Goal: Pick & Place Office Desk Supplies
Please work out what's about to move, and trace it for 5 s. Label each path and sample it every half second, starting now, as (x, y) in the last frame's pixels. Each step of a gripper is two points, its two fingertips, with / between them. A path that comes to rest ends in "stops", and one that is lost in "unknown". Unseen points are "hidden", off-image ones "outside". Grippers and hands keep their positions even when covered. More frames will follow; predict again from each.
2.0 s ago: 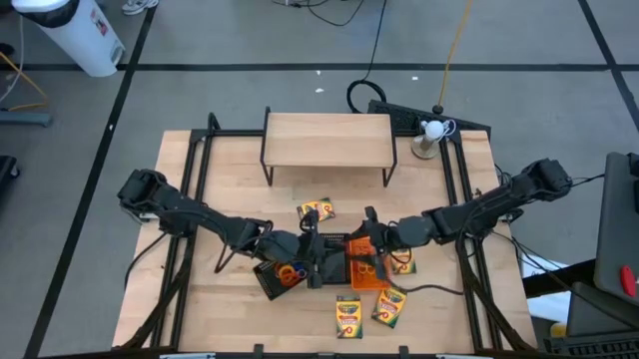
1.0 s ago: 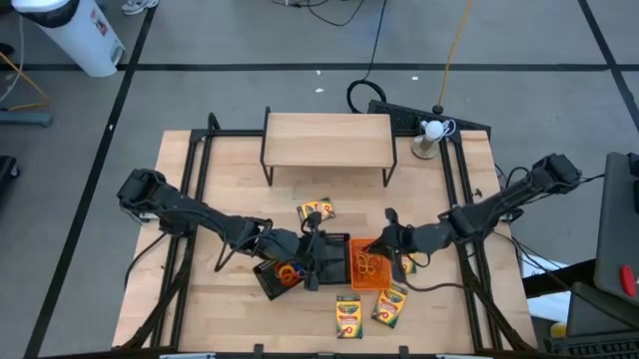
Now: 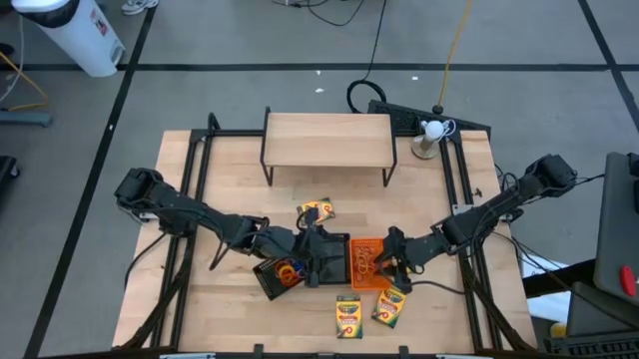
black basket with scissors: (281, 272) (282, 272) (284, 271) (285, 271) (285, 277) (286, 278) (286, 280) (292, 285) stops
robot's left gripper: (346, 240)/(346, 255) (326, 221)/(328, 233) (270, 231)/(270, 232) (249, 248)/(249, 248) (259, 270)/(259, 270) (265, 275)/(265, 275) (257, 281)/(257, 281) (270, 296)/(270, 296) (258, 299)/(258, 299) (265, 334)/(265, 334) (285, 333)/(285, 333)
robot's right gripper: (374, 273)/(374, 263) (369, 275)/(367, 257) (365, 271)/(362, 254) (361, 269)/(357, 253) stops

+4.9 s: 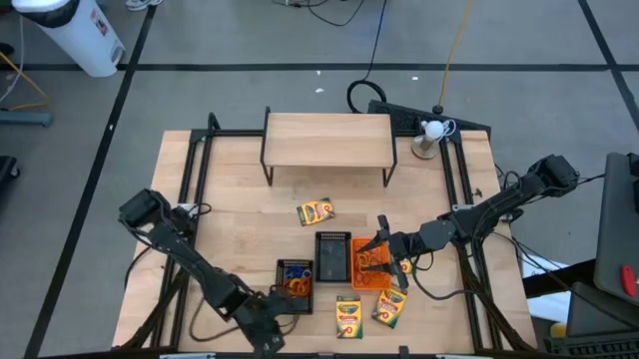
black basket with scissors: (294, 286) (294, 286) (295, 285) (295, 275) (295, 265) (295, 257) stops
robot's left gripper: (281, 334)/(281, 334) (297, 336)/(297, 336) (296, 322)/(296, 322) (293, 311)/(293, 311) (295, 297)/(295, 297) (297, 294)/(297, 294) (309, 256)/(309, 256) (305, 202)/(306, 206) (296, 193)/(302, 203) (297, 197)/(306, 207) (303, 194)/(309, 206)
robot's right gripper: (361, 268)/(357, 253) (361, 268)/(357, 253) (361, 268)/(357, 253) (361, 268)/(357, 253) (361, 268)/(357, 253) (361, 268)/(357, 253) (369, 254)/(366, 238) (365, 221)/(365, 206) (360, 199)/(362, 186) (356, 210)/(358, 198) (346, 214)/(346, 202)

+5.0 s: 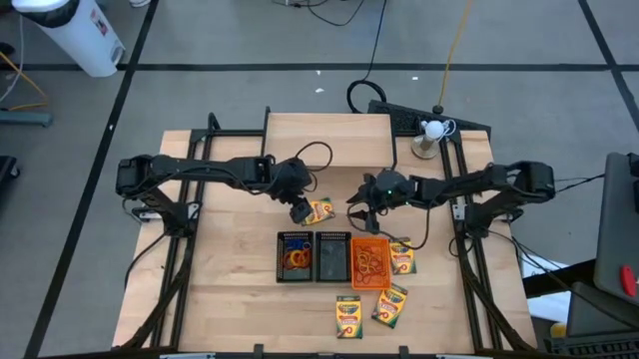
yellow crayon box: (316, 211) (316, 211) (316, 211) (316, 211) (316, 211) (316, 211) (317, 211) (320, 210) (326, 205) stops
robot's left gripper: (303, 194)/(309, 206) (287, 194)/(294, 207) (283, 198)/(290, 211) (284, 201)/(291, 214) (284, 198)/(291, 212) (282, 203)/(289, 216) (284, 212)/(291, 224) (290, 210)/(297, 222) (301, 202)/(308, 215) (298, 206)/(305, 219) (297, 208)/(303, 220)
robot's right gripper: (346, 214)/(346, 202) (342, 204)/(342, 204) (345, 203)/(345, 203) (337, 210)/(337, 210) (337, 211)/(337, 211) (335, 208)/(335, 208) (335, 210)/(335, 210) (333, 209)/(333, 209) (333, 209)/(333, 209) (333, 204)/(333, 204) (343, 194)/(343, 194)

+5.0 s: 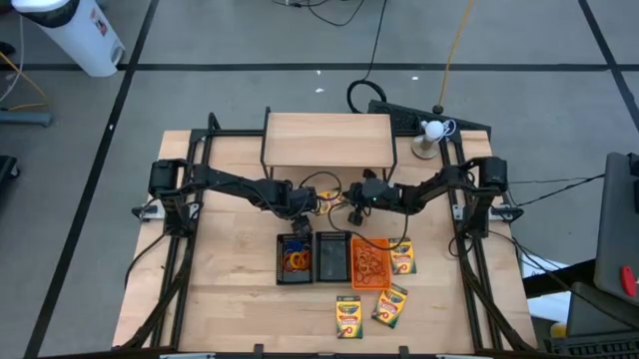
robot's left gripper: (297, 208)/(303, 220) (295, 208)/(302, 220) (295, 208)/(302, 221) (295, 209)/(302, 222) (293, 209)/(300, 222) (290, 201)/(297, 214) (299, 199)/(306, 211) (298, 203)/(308, 212) (305, 205)/(319, 212) stops

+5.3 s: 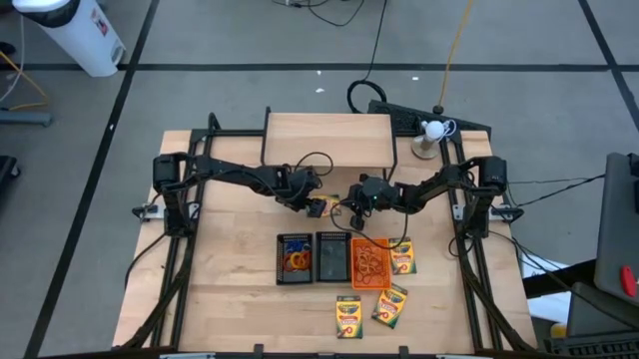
yellow crayon box: (323, 205) (323, 207) (323, 209) (324, 209) (324, 209) (326, 207) (324, 196) (333, 200) (333, 226) (331, 243) (332, 255)
robot's left gripper: (303, 211)/(318, 217) (303, 212)/(318, 218) (306, 212)/(320, 217) (311, 212)/(323, 218) (313, 213)/(314, 214) (313, 211)/(313, 211) (320, 196)/(320, 196) (327, 200)/(327, 200) (324, 226)/(324, 226) (320, 247)/(320, 247) (320, 254)/(320, 254)
robot's right gripper: (339, 203)/(339, 203) (341, 204)/(341, 204) (340, 208)/(340, 208) (339, 208)/(339, 208) (339, 207)/(339, 207) (339, 207)/(339, 207) (338, 205)/(339, 202) (349, 199)/(350, 197) (371, 195)/(371, 195) (380, 194)/(380, 194) (380, 194)/(380, 194)

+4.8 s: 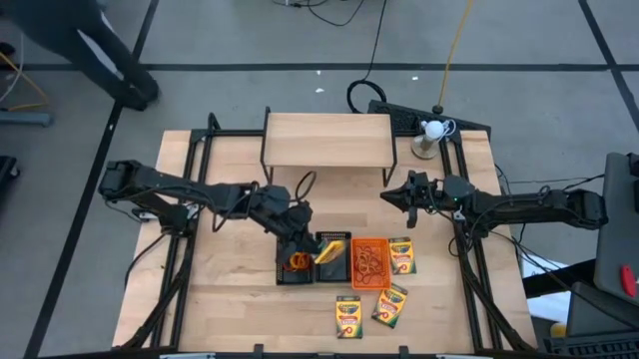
yellow crayon box: (330, 251) (334, 261) (337, 265) (336, 268) stops
robot's left gripper: (320, 253)/(320, 253) (323, 261)/(323, 261) (328, 267)/(328, 267) (321, 263)/(321, 267) (328, 240)/(328, 252) (344, 223)/(342, 236) (349, 234)/(347, 249) (339, 250)/(340, 267) (332, 253)/(335, 269) (334, 277)/(336, 293) (336, 295)/(338, 312)
robot's right gripper: (380, 194)/(380, 194) (380, 194)/(380, 194) (380, 197)/(380, 197) (380, 197)/(380, 196) (380, 197)/(380, 196) (381, 210)/(381, 209) (388, 245)/(388, 244) (397, 263)/(396, 262) (411, 281)/(411, 281) (410, 290)/(409, 289) (407, 298)/(407, 298)

